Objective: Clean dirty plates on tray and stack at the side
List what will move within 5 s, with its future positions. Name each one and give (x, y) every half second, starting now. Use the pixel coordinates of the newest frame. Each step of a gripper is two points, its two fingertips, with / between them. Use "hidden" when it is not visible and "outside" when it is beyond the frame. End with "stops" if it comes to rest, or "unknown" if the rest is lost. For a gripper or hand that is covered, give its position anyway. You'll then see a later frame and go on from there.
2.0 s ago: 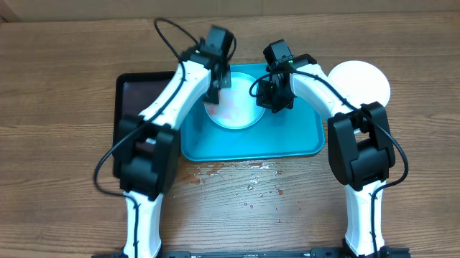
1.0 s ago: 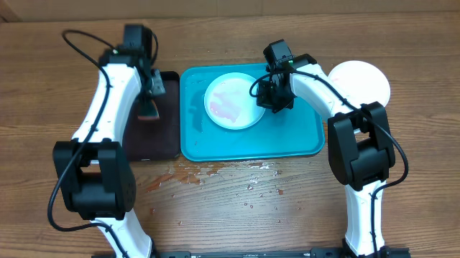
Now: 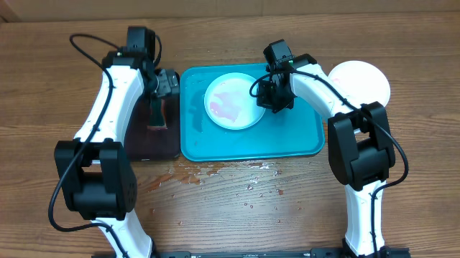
light blue plate: (234, 101) (235, 101) (236, 101) (244, 99) (265, 79) (284, 62) (295, 53) (295, 58) (305, 55) (286, 59) (282, 59)
robot's left gripper: (140, 98)/(172, 89) (148, 83)/(181, 75) stops
robot's right gripper: (267, 106)/(267, 106) (265, 105)/(273, 106) (266, 103)/(272, 103) (279, 98)/(279, 98) (310, 60)/(310, 60) (314, 54)/(314, 54) (308, 51)/(308, 51) (305, 51)/(305, 51) (313, 46)/(313, 45) (303, 49)/(303, 49) (290, 57)/(290, 57)

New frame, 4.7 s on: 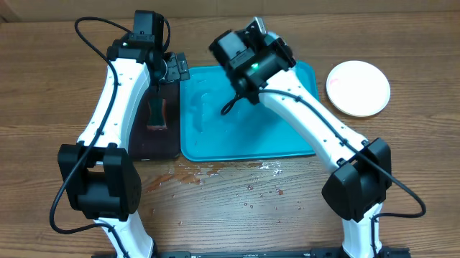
light blue plate: (276, 62) (286, 57) (352, 51) (364, 69) (358, 87) stops
robot's left gripper: (149, 80)/(183, 72) (149, 80)/(183, 72) (149, 80)/(183, 72) (149, 80)/(183, 72) (149, 80)/(183, 72) (149, 80)/(183, 72) (149, 80)/(183, 71) (149, 80)/(183, 71) (149, 80)/(183, 71) (149, 81)/(183, 72) (159, 63)/(196, 57)
robot's right gripper: (287, 55)/(287, 55) (312, 55)/(312, 55) (399, 62)/(399, 62) (394, 86)/(394, 86) (387, 87)/(401, 95) (379, 63)/(396, 70) (345, 128)/(365, 132) (334, 144)/(370, 150) (331, 146)/(366, 151) stops

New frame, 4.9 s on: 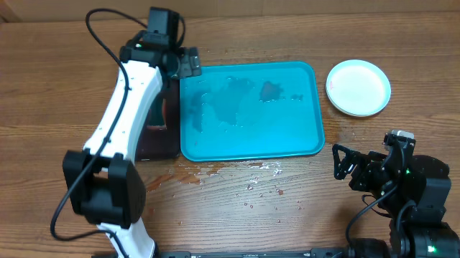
robot's left gripper: (159, 70)/(194, 63) (123, 63)/(170, 59) (101, 138)/(143, 127) (114, 169)/(151, 159) (120, 166)/(155, 157) stops
robot's right gripper: (331, 146)/(366, 151) (331, 146)/(366, 151) (330, 146)/(366, 151) (331, 146)/(366, 151) (331, 146)/(366, 151) (330, 146)/(366, 151) (331, 146)/(366, 151) (331, 149)/(366, 154) (321, 152)/(359, 144) stops

